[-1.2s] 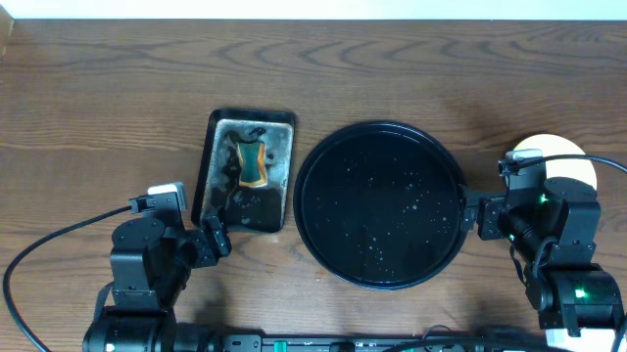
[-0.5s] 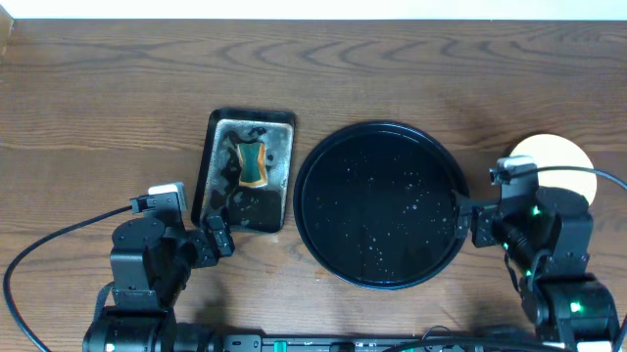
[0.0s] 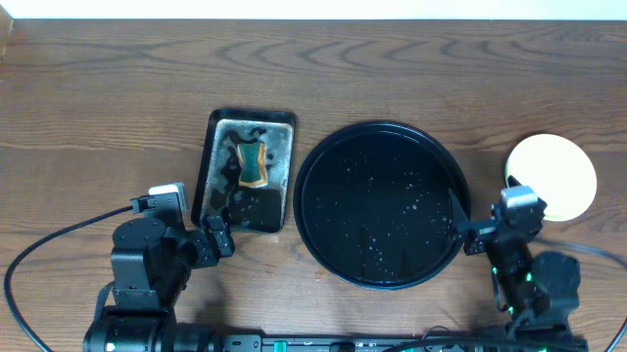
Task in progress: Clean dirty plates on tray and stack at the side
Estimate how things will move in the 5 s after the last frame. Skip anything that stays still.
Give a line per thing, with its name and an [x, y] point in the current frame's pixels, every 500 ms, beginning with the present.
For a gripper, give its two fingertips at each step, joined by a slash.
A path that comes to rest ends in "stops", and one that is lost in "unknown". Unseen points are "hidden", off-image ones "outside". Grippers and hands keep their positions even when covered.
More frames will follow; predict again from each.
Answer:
robot's left gripper: [171, 217]/[222, 210] [171, 217]/[222, 210] [171, 217]/[222, 210] [171, 218]/[223, 211] [171, 218]/[223, 211] [173, 221]/[222, 214] [172, 198]/[221, 194] stops
robot's right gripper: [450, 190]/[506, 179] [449, 198]/[506, 187] [444, 205]/[498, 196] stops

